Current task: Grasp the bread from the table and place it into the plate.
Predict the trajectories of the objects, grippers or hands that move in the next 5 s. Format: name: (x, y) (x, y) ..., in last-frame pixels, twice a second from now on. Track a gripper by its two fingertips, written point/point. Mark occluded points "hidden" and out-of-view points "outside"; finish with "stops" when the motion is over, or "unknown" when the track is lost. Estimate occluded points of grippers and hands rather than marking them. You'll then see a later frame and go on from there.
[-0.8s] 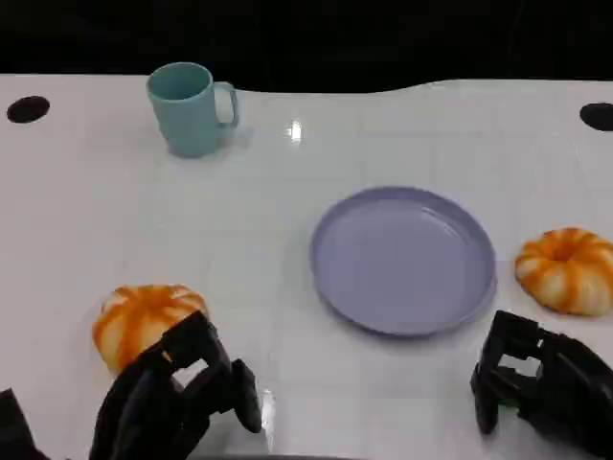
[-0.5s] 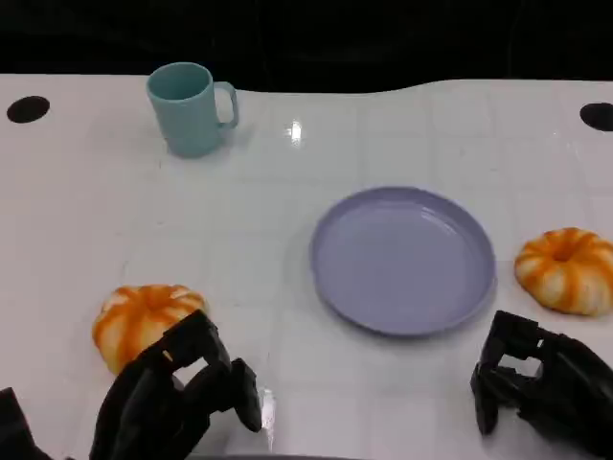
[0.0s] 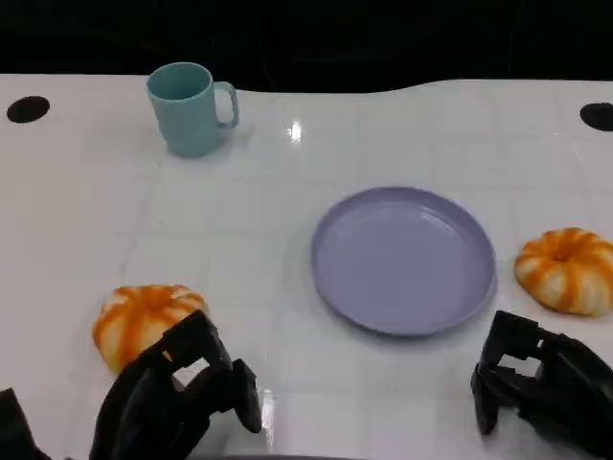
orange striped bread: (150, 331) (150, 331) (150, 331) (150, 331) (150, 331) (151, 329) (154, 324) (159, 317) (178, 283) (227, 241) (292, 216)
left gripper: (256, 430)/(229, 377) (260, 409)/(256, 352) (235, 400)/(257, 304) (181, 391)/(221, 286) (142, 380)/(196, 281) (132, 368)/(188, 293) (137, 358)/(181, 297) (153, 354)/(178, 297) (176, 329)/(191, 270) (208, 283)/(237, 227) (266, 247)/(305, 199)

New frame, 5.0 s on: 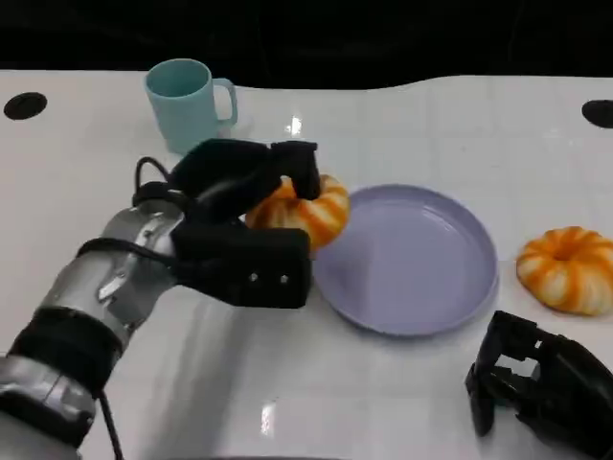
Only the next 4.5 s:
orange striped bread: (297, 215) (356, 220) (391, 231) (398, 248) (406, 266) (409, 272) stops
left gripper: (270, 244)/(309, 197) (327, 246)/(366, 204) (358, 248)/(401, 200) (360, 249)/(410, 182) (361, 251)/(418, 165) (365, 258)/(408, 169) (354, 270)/(389, 202) (322, 310)/(346, 260) (288, 380)/(277, 324) (262, 431)/(227, 370)

